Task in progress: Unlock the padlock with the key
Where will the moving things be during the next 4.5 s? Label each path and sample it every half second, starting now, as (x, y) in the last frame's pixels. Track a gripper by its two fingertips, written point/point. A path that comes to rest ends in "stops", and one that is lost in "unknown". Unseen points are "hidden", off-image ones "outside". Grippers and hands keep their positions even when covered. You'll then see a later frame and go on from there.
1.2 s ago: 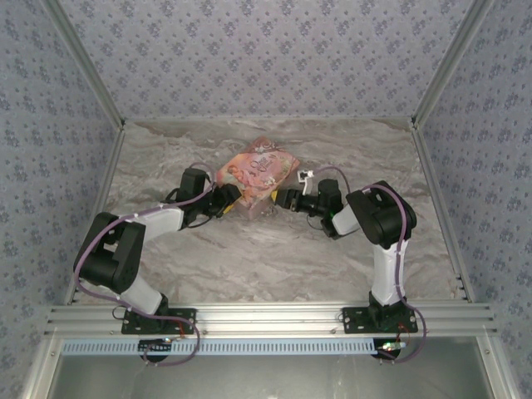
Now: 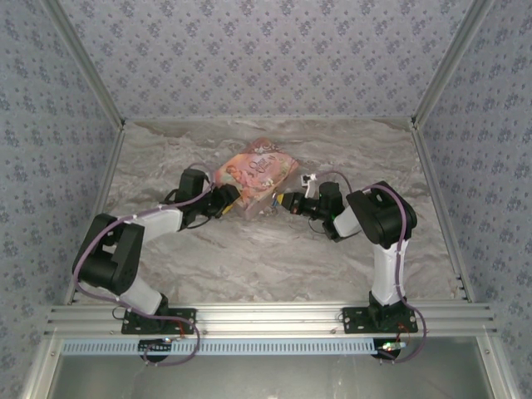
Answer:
small blue padlock: (274, 201) (274, 196) (278, 185) (284, 189) (282, 212) (278, 238) stops
robot's left gripper: (232, 205)/(240, 196) (231, 206)/(239, 198) (231, 207)/(239, 198) (226, 206)/(235, 196) (205, 194)/(218, 182) (195, 198)/(208, 185) (184, 194)/(199, 182) (161, 179)/(184, 171) (146, 196)/(176, 189) (151, 198)/(180, 195)
robot's right gripper: (279, 197)/(279, 197) (279, 193)/(279, 193) (283, 180)/(284, 180) (289, 188)/(290, 189) (282, 208)/(283, 208) (278, 229)/(278, 229) (286, 209)/(298, 207) (351, 194)/(381, 198) (363, 205)/(393, 212) (359, 197)/(388, 201)

